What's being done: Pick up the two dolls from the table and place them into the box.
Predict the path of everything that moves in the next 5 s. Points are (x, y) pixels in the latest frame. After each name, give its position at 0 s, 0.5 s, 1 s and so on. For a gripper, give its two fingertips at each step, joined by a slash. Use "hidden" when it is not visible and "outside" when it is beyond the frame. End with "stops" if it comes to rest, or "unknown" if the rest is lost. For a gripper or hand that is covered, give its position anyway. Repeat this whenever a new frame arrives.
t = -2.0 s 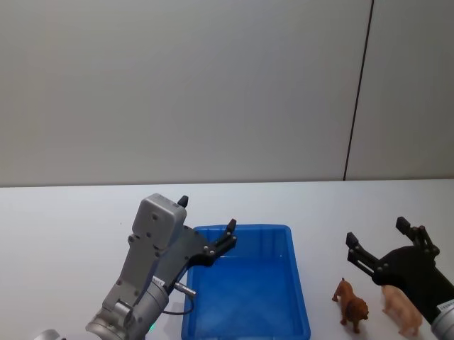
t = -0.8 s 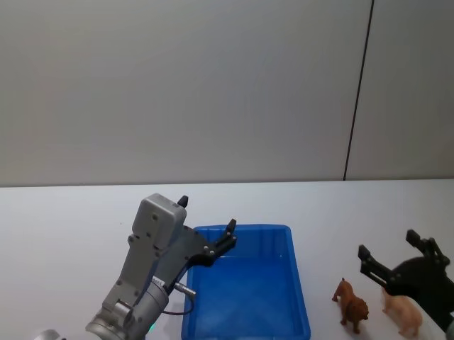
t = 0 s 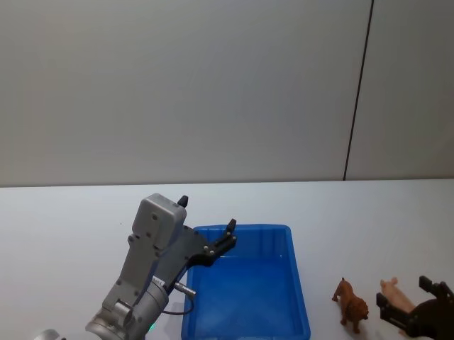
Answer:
pink toy pig: (402, 307) (402, 307) (402, 303) (398, 290) (380, 244) (327, 224) (290, 244) (258, 274) (227, 303) (221, 309) (221, 309)
robot's right gripper: (379, 300)/(420, 283) (379, 316)/(418, 300) (388, 322)/(411, 313) (394, 308)/(409, 303) (376, 260)/(391, 253) (323, 236)/(336, 228) (268, 251)/(283, 239) (257, 255)/(286, 231) (294, 256)/(327, 232) (319, 281)/(354, 259) (330, 305)/(364, 285)

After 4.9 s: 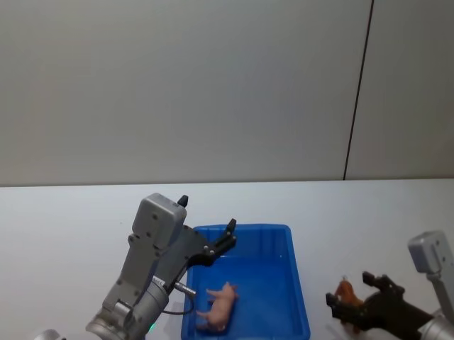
brown toy lion: (352, 305) (350, 302) (346, 279) (335, 244) (289, 245) (252, 300) (245, 313) stops
robot's left gripper: (184, 197)/(230, 220) (184, 197)/(230, 220) (184, 197)/(230, 220) (184, 197)/(230, 220) (184, 197)/(230, 220) (184, 197)/(230, 220) (184, 197)/(230, 220) (183, 199)/(229, 221) (146, 222)/(193, 241) (105, 269)/(153, 283) (94, 303)/(141, 315)
robot's right gripper: (329, 301)/(363, 280) (337, 306)/(360, 293) (342, 292)/(356, 284) (333, 248)/(347, 239) (293, 234)/(306, 224) (261, 255)/(288, 233) (294, 254)/(326, 229) (329, 253)/(362, 229) (339, 252)/(373, 229) (342, 252)/(376, 229) (343, 252)/(377, 229)

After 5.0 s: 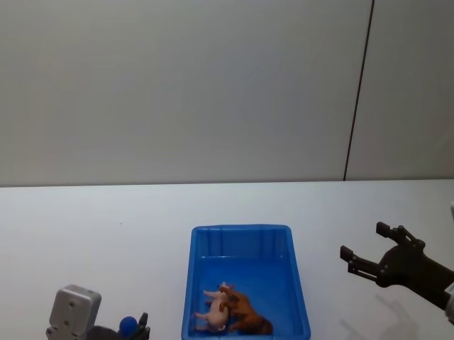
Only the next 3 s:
small blue toy: (129, 334) (126, 333) (129, 326) (159, 294) (188, 263) (229, 271) (265, 285)
robot's left gripper: (94, 303)/(141, 315) (99, 320)/(143, 333) (113, 318)/(139, 327) (125, 289)/(147, 297) (173, 246)/(191, 255) (223, 226)/(257, 246) (230, 212)/(273, 239)

